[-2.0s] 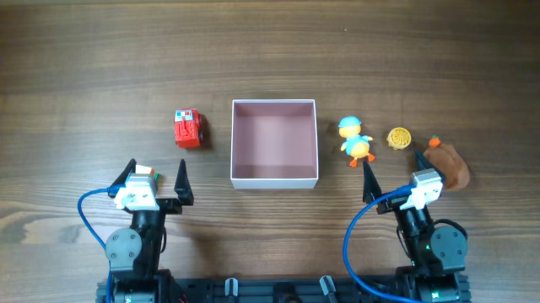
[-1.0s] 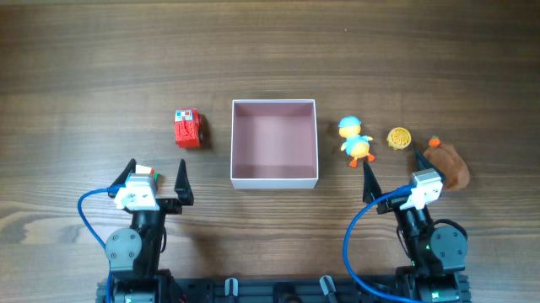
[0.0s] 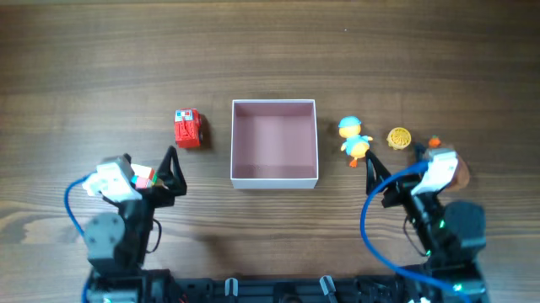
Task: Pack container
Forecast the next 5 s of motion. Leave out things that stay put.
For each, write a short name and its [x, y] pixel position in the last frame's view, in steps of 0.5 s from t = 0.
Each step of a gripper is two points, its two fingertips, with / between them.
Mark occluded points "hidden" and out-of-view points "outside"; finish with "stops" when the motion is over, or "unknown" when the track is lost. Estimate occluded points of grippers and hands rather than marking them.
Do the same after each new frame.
white box with pink interior: [274, 144] [274, 144] [274, 144] [274, 144] [274, 144] [274, 144] [274, 144] [274, 144] [265, 143] [259, 143] [259, 143]
red toy truck: [188, 128] [188, 128] [188, 128] [188, 128] [185, 128] [200, 108] [219, 84] [247, 118] [250, 134] [245, 136] [245, 136]
robot's left gripper: [130, 156]/[172, 149] [136, 109]/[177, 91] [168, 124]/[208, 122] [166, 136]/[204, 132] [175, 131]/[196, 128] [177, 128]/[192, 126] [211, 88]/[230, 89] [252, 122]/[268, 124] [236, 129]/[262, 133] [228, 128]/[267, 134] [238, 123]/[277, 128]
robot's right gripper: [369, 151]/[412, 144] [361, 125]/[405, 126] [365, 131]/[409, 133] [365, 132]/[408, 135] [365, 132]/[408, 135] [365, 132]/[408, 135] [365, 131]/[409, 134] [375, 129]/[418, 135] stops

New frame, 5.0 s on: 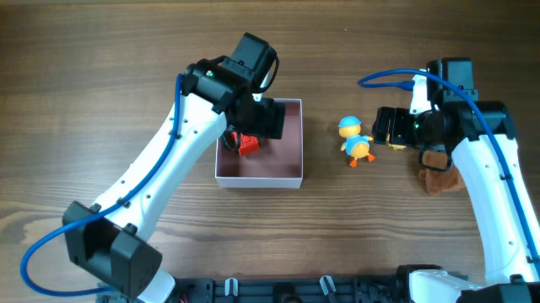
red toy truck: [245, 136] hidden hidden hidden hidden [235, 128] stops
multicolored puzzle cube: hidden [142, 178] [142, 178] [142, 178] [142, 178] [142, 178] [142, 178] [142, 178] [141, 179] [141, 182] [160, 177]
robot's left gripper: [238, 123]/[277, 128] [270, 159]/[270, 159] [250, 149]/[250, 149] [238, 149]/[238, 149] [237, 150]/[243, 152] [126, 143]/[177, 127] [128, 200]/[150, 162] [135, 201]/[152, 165] [138, 197]/[151, 172] [140, 193]/[149, 176] [133, 172]/[145, 155]

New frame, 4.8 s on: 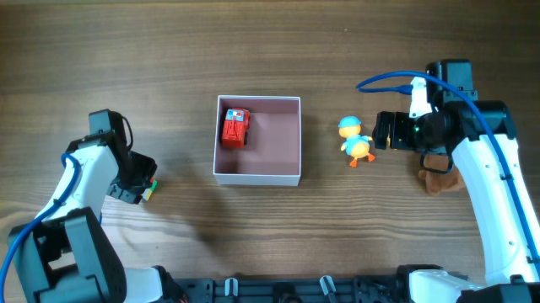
multicolored puzzle cube: [141, 184] [188, 165] [234, 146] [262, 135] hidden hidden hidden hidden [251, 124] [251, 124] [257, 124]
robot's left gripper: [140, 196]/[149, 179] [205, 124]/[226, 121] [253, 130]/[271, 133] [246, 122]/[276, 127] [285, 143]/[285, 143] [281, 130]/[281, 130] [270, 121]/[275, 123] [252, 113]/[280, 121] [119, 117]/[163, 100] [147, 138]/[185, 122] [175, 138]/[206, 127]
robot's right gripper: [375, 135]/[419, 140] [375, 134]/[419, 139] [375, 134]/[419, 139] [375, 134]/[419, 139] [375, 135]/[419, 140] [375, 135]/[419, 140] [375, 135]/[419, 140] [375, 135]/[418, 140] [332, 113]/[374, 110] [329, 132]/[367, 130] [331, 143]/[367, 141]

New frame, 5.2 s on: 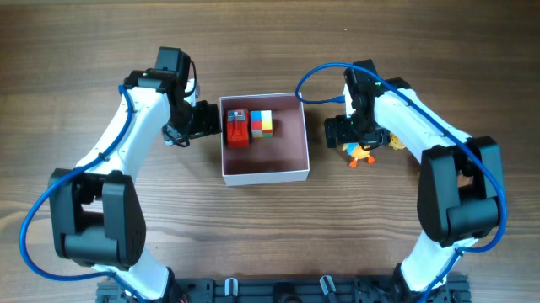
toy duck with blue cap: [356, 141] [354, 141] [336, 91] [313, 93] [293, 126] [288, 135] stops
brown plush animal: [444, 167] [444, 167] [444, 167] [444, 167] [444, 167] [444, 167] [444, 167] [444, 167] [443, 167] [440, 141] [289, 133]
robot's left gripper: [188, 138]/[219, 130] [179, 135]/[216, 127] [155, 119]/[197, 111] [107, 122]/[151, 103] stops
robot's right gripper: [331, 143]/[367, 141] [342, 143]/[358, 142] [353, 107]/[354, 107] [297, 103]/[297, 103] [292, 122]/[293, 122] [282, 123]/[299, 123] [369, 92]/[420, 97] [437, 152]/[480, 165] [434, 161]/[451, 165] [434, 132]/[445, 136] [279, 132]/[286, 122]

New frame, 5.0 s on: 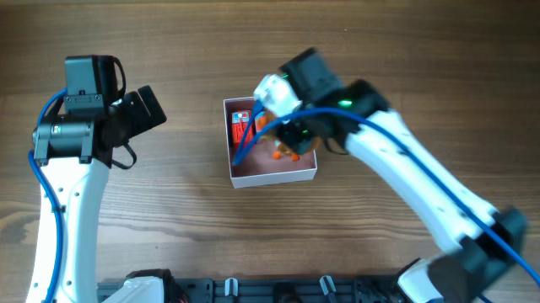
brown plush animal: [289, 133] [268, 159] [268, 159] [265, 159] [262, 159] [259, 160] [256, 158] stops
robot's right gripper: [279, 132]/[286, 122] [261, 167]/[268, 152] [252, 163]/[265, 136] [276, 144]/[277, 144] [281, 161]/[281, 161] [277, 166]/[280, 164] [275, 163]/[277, 161] [370, 101]/[417, 110] [390, 137]/[427, 152] [377, 142]/[414, 151] [384, 138]/[410, 145]

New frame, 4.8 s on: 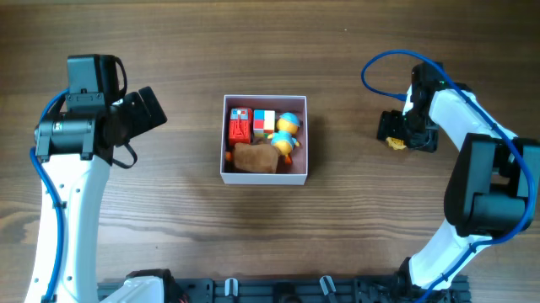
small round yellow toy: [397, 139] [398, 139] [396, 135] hidden hidden [301, 167] stops
robot's left gripper: [108, 127]/[153, 108] [108, 127]/[153, 108] [108, 127]/[153, 108] [108, 128]/[153, 108] [108, 128]/[153, 108] [108, 128]/[153, 108] [108, 126]/[153, 107] [103, 172]/[151, 153] [110, 178]/[159, 165] [138, 157]/[182, 154] [118, 163]/[171, 168]
robot's right gripper: [381, 138]/[414, 147] [387, 138]/[407, 143] [387, 140]/[404, 144] [288, 144]/[302, 129] [286, 163]/[298, 151] [283, 152]/[298, 137] [428, 46]/[475, 64] [415, 141]/[465, 151] [415, 162]/[464, 175] stops

